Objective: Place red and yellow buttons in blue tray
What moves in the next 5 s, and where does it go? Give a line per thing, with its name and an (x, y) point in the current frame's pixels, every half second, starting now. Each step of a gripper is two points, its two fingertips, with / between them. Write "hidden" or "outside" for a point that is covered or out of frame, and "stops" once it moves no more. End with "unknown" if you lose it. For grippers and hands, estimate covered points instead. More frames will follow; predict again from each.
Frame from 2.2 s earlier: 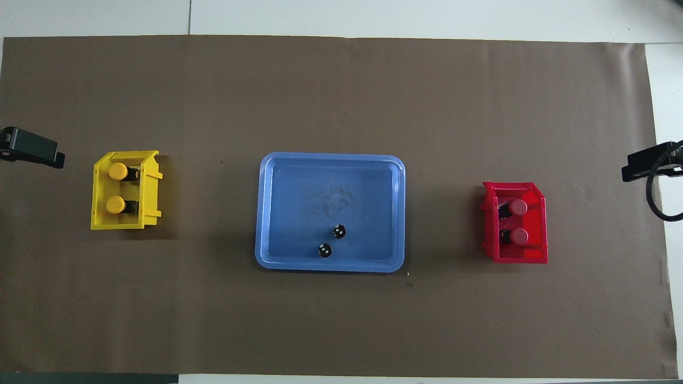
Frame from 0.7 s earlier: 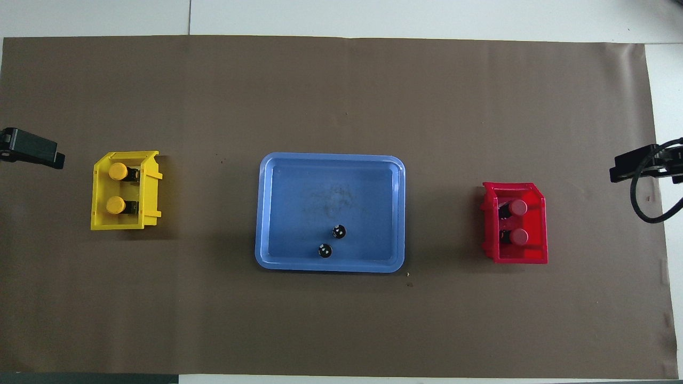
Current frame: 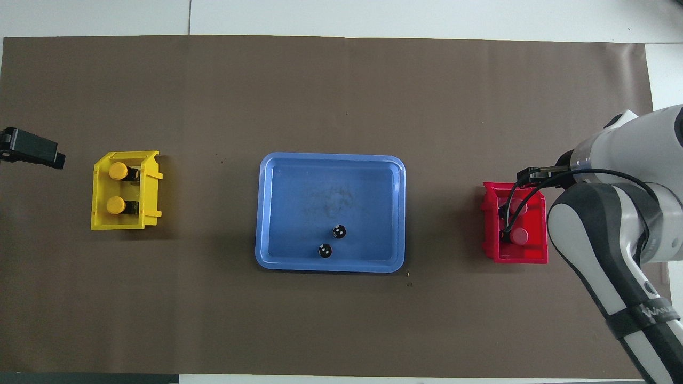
red button: (514, 208) (514, 208) (514, 208) (514, 208) (514, 208) (518, 193) (468, 171) hidden hidden hidden (339, 186)
robot's right gripper: (555, 182)/(522, 182) (541, 188)/(512, 189) (530, 195)/(504, 196) (529, 200)/(503, 201) (526, 206)/(505, 207) (534, 199)/(516, 200) (490, 159)/(470, 159) (367, 167)/(348, 165) (351, 179)/(334, 177) (350, 187)/(331, 184) (391, 171)/(350, 165)

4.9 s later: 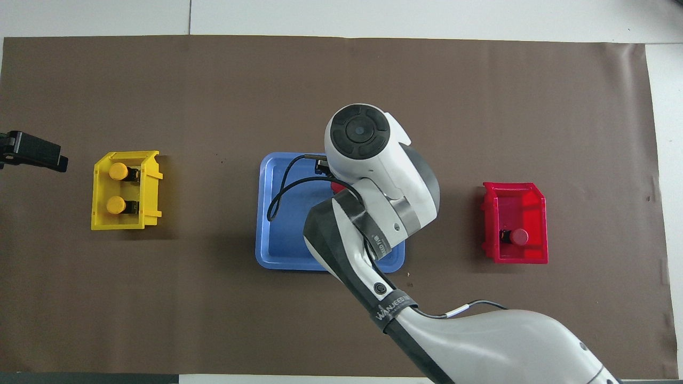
red button: (515, 237) hidden (515, 237) (515, 237) (515, 237) (515, 237) (515, 237) (515, 237) (515, 237) (517, 235) (518, 206)
yellow button: (123, 172) (123, 172) (123, 172) (123, 172) (123, 172) (123, 172) (123, 172) (125, 167) (150, 158) (302, 184) (307, 188)
robot's left gripper: (59, 164)/outside (90, 167)/(41, 165) (107, 156)/(74, 156) (123, 160)/(92, 162) (135, 165)/(106, 167) (127, 166)/(100, 168) (130, 171)/(103, 173) (125, 173)/(108, 175) (156, 152)/(136, 155) (298, 187)/(281, 190) (311, 187)/(292, 192)
robot's right gripper: (373, 179)/(334, 173) (483, 171)/(436, 167) (553, 185)/(508, 185) (555, 198)/(515, 198) (545, 218)/(510, 218) (537, 220)/(506, 220) (532, 225)/(506, 225) (529, 228)/(504, 230) (526, 232)/(505, 234) (525, 230)/(508, 232) (547, 199)/(528, 201)

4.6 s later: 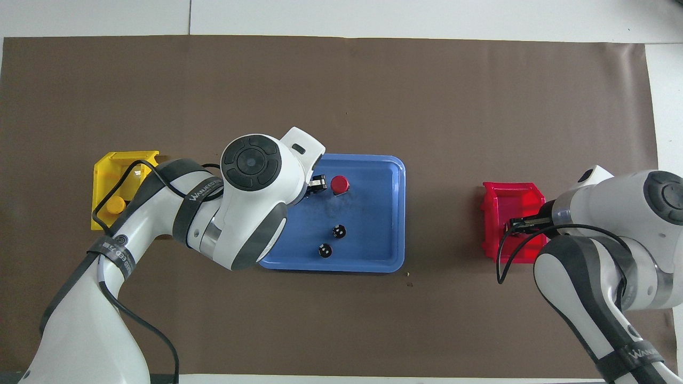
red button: (519, 231) (518, 197) (485, 165) hidden hidden (382, 190) stops
yellow button: (122, 206) hidden hidden hidden (122, 206) (122, 206) (122, 206) (122, 206) (124, 200) (174, 188) (278, 200)
robot's left gripper: (305, 190)/(288, 193) (313, 186)/(287, 192) (252, 181)/(206, 186) (110, 170)/(63, 173) (104, 192)/(74, 194) (119, 198)/(91, 199) (123, 199)/(94, 199) (128, 202)/(102, 203) (120, 200)/(103, 200) (198, 183)/(178, 184) (282, 196)/(265, 197)
robot's right gripper: (529, 225)/(512, 227) (551, 191)/(531, 193) (496, 160)/(475, 160) (406, 171)/(387, 169) (394, 185)/(376, 183) (412, 179)/(382, 176) (544, 156)/(496, 147) (658, 185)/(601, 177) (674, 188)/(617, 180) (667, 189)/(610, 182) (659, 188)/(602, 182)

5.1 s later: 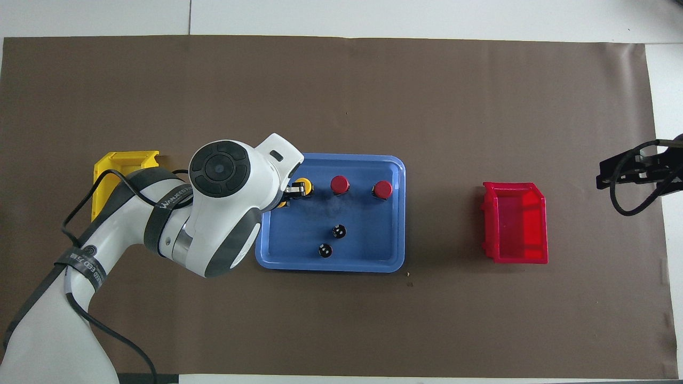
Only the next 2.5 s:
robot's left gripper: (285, 195)/(268, 196) (285, 191)/(268, 193) (291, 188)/(261, 192) (274, 176)/(241, 181) (171, 149)/(119, 156) (71, 170)/(13, 170)

